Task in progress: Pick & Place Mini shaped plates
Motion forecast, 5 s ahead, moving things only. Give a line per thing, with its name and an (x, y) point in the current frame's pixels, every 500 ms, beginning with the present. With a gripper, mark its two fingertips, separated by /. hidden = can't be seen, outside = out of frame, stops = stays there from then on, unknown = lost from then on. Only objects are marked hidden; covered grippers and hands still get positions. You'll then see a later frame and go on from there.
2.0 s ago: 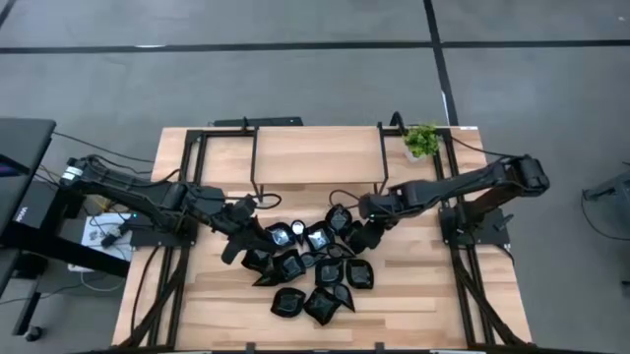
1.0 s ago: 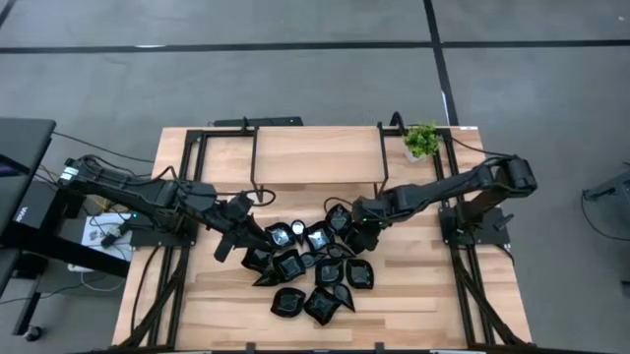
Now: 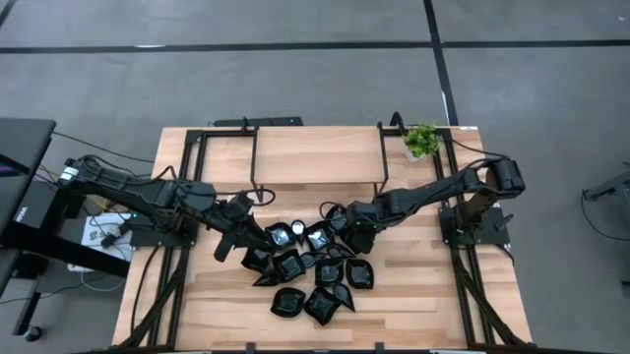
black wavy square mini plate: (355, 237) (355, 237) (355, 237) (355, 238) (355, 240) (353, 238) (348, 232) (339, 199) (339, 156) (344, 131) (349, 121)
robot's left gripper: (270, 241)/(269, 245) (270, 241)/(269, 245) (270, 241)/(269, 245) (270, 241)/(269, 245) (270, 241)/(269, 245) (270, 241)/(269, 245) (271, 241)/(269, 245) (271, 240)/(269, 245) (272, 238)/(270, 243) (276, 226)/(275, 232) (276, 193)/(278, 199)
robot's right gripper: (360, 232)/(363, 227) (359, 231)/(361, 227) (360, 230)/(361, 228) (360, 231)/(361, 230) (360, 229)/(360, 229) (361, 227)/(361, 227) (353, 220)/(353, 220) (344, 188)/(344, 187) (346, 139)/(346, 139) (357, 116)/(357, 115) (360, 112)/(360, 112)

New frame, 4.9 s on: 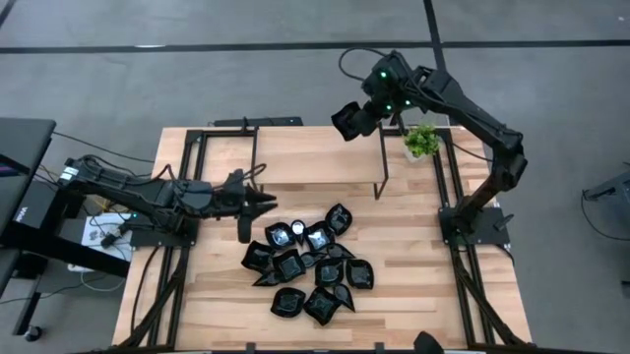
black wavy square mini plate: (348, 121) (349, 123) (354, 137) (359, 142) (361, 145) stops
robot's right gripper: (360, 112)/(360, 112) (360, 116)/(361, 115) (362, 130)/(362, 130) (372, 133)/(373, 133) (369, 136)/(369, 135) (368, 135)/(368, 135) (369, 135)/(369, 135) (369, 136)/(370, 135) (369, 137)/(371, 135) (370, 121)/(372, 119) (366, 116)/(367, 113)

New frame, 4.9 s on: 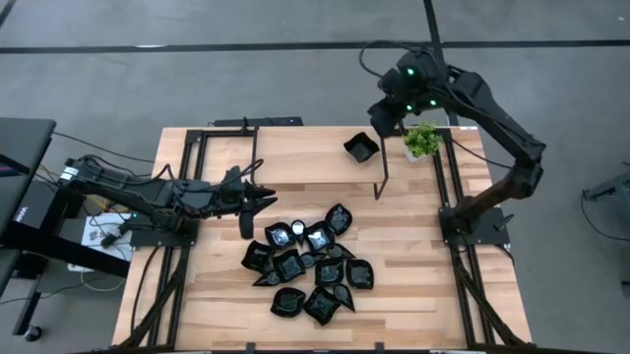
robot's left gripper: (276, 193)/(278, 199) (276, 194)/(278, 199) (278, 206)/(278, 212) (270, 230)/(270, 235) (246, 247)/(248, 251) (237, 246)/(241, 248) (242, 249)/(246, 251) stops
robot's right gripper: (368, 111)/(370, 108) (354, 158)/(354, 154) (345, 207)/(343, 203) (342, 220)/(342, 216) stops

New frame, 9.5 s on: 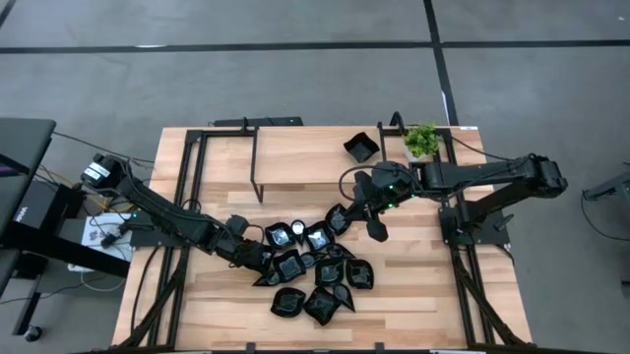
black wavy square mini plate: (259, 257) (260, 258) (260, 259) (262, 260) (262, 259) (268, 249) (277, 230) (285, 210) (289, 209) stops
robot's left gripper: (248, 247)/(252, 249) (250, 248)/(251, 249) (251, 249)/(251, 249) (252, 249)/(252, 249) (253, 247)/(253, 247) (260, 237)/(261, 237) (272, 222)/(272, 222) (278, 199)/(278, 199) (287, 192)/(287, 192) stops
robot's right gripper: (343, 220)/(342, 217) (343, 220)/(342, 217) (343, 220)/(342, 217) (343, 220)/(342, 217) (343, 220)/(342, 217) (341, 220)/(341, 216) (334, 216)/(334, 213) (331, 203)/(330, 199) (323, 196)/(323, 192) (322, 205)/(321, 201) (311, 208)/(311, 204)

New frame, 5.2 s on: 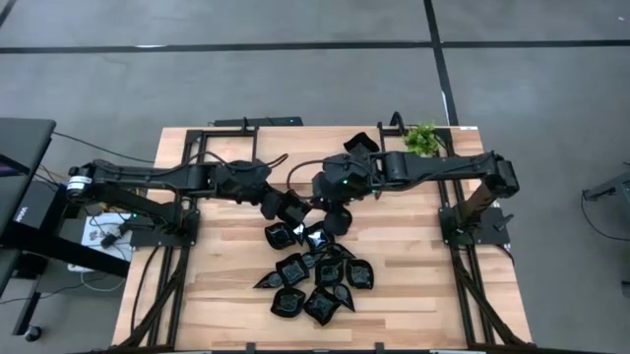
black wavy square mini plate: (293, 208) (293, 215) stops
robot's left gripper: (285, 196)/(285, 196) (286, 204)/(286, 204) (286, 206)/(286, 207) stops
robot's right gripper: (309, 209)/(310, 205) (310, 202)/(311, 199) (309, 216)/(310, 212) (298, 222)/(299, 218) (302, 223)/(304, 216) (303, 225)/(307, 214) (300, 224)/(304, 212) (301, 218)/(305, 209) stops

